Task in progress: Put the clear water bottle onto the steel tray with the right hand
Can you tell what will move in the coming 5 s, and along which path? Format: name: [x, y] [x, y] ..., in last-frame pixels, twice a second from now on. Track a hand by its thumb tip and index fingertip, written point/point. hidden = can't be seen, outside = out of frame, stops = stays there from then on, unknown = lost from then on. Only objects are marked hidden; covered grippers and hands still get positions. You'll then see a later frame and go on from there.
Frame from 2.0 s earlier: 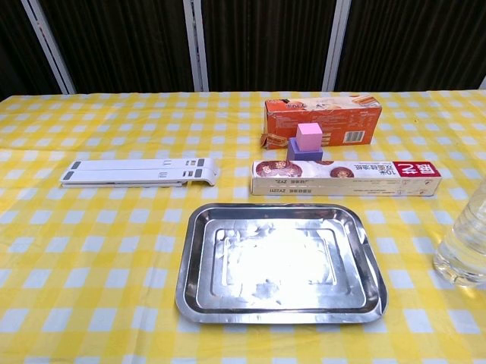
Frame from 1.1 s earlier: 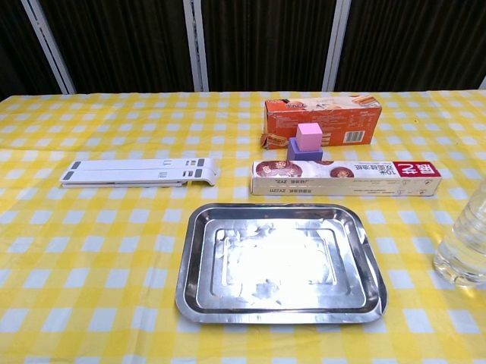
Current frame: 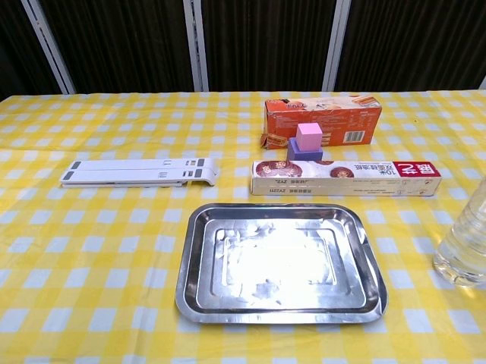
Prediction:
clear water bottle with white cap: [483, 220] [483, 220] [479, 210] [463, 189] [393, 152] [373, 126] [393, 53] [409, 34] [403, 74] [420, 62] [433, 7]
right robot hand: outside [484, 259]/[444, 187] [457, 219]/[444, 194] [434, 196]/[427, 180] [348, 169]/[350, 152] [326, 138]/[332, 126] [352, 44]/[359, 40] [362, 17]/[374, 9] [355, 63]/[367, 55] [373, 69]/[384, 67] outside

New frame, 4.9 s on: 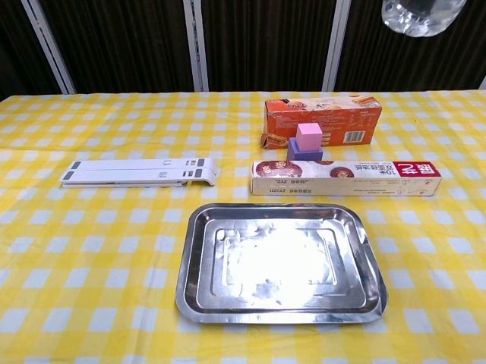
clear water bottle with white cap: [429, 2] [447, 29] [407, 91] hidden hidden [352, 139] [348, 130] [477, 111] [441, 122] [347, 152] [303, 176]
right robot hand: outside [391, 0]/[402, 0] [361, 92]/[368, 83] outside outside [308, 163]/[312, 143] [301, 146]/[310, 130] [444, 118]/[444, 107] [398, 133]/[398, 120] [300, 166]/[310, 149] [256, 189]/[270, 171]

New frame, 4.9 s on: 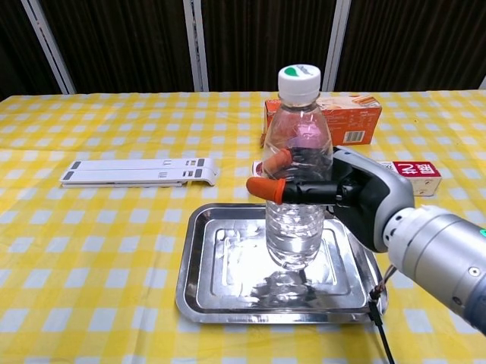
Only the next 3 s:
clear water bottle with white cap: [297, 171] [328, 197] [324, 208] [322, 215] [328, 217] [339, 219] [342, 221]
right robot hand: [248, 185]/[264, 168] [285, 204]/[295, 184] [281, 222]/[290, 198] [279, 241]/[287, 198] [297, 249]/[303, 180] [369, 242]/[354, 171] [453, 237]/[424, 168]

